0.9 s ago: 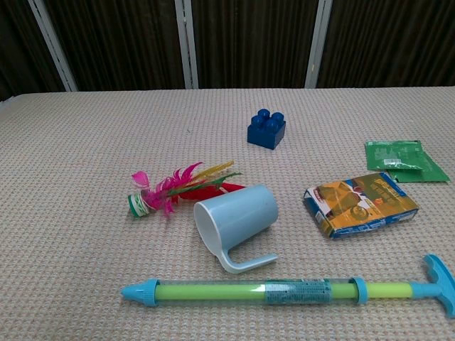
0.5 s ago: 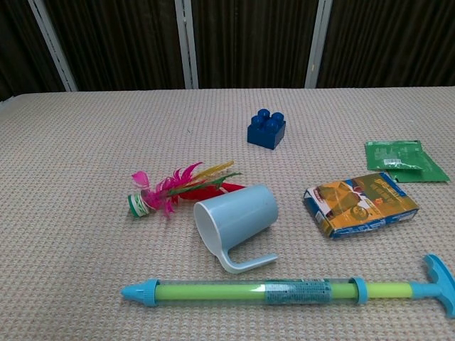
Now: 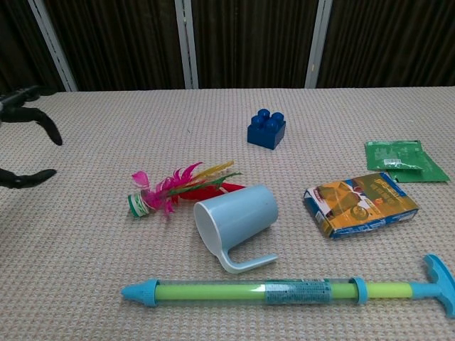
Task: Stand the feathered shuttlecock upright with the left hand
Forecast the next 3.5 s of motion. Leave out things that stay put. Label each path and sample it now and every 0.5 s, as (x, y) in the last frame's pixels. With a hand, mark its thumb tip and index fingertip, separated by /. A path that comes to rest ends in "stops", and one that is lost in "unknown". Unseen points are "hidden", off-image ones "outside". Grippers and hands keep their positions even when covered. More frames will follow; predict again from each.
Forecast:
colorful feathered shuttlecock: (182, 190) (182, 190) (182, 190) (189, 189) (181, 182) (118, 180) (97, 173) (96, 171)
left robot hand: (55, 171)/(60, 143) (156, 202)/(159, 175) (188, 204)/(194, 175) (212, 202)/(217, 179) (193, 193)/(199, 177) (100, 200)/(107, 196) (79, 146)/(65, 26) outside

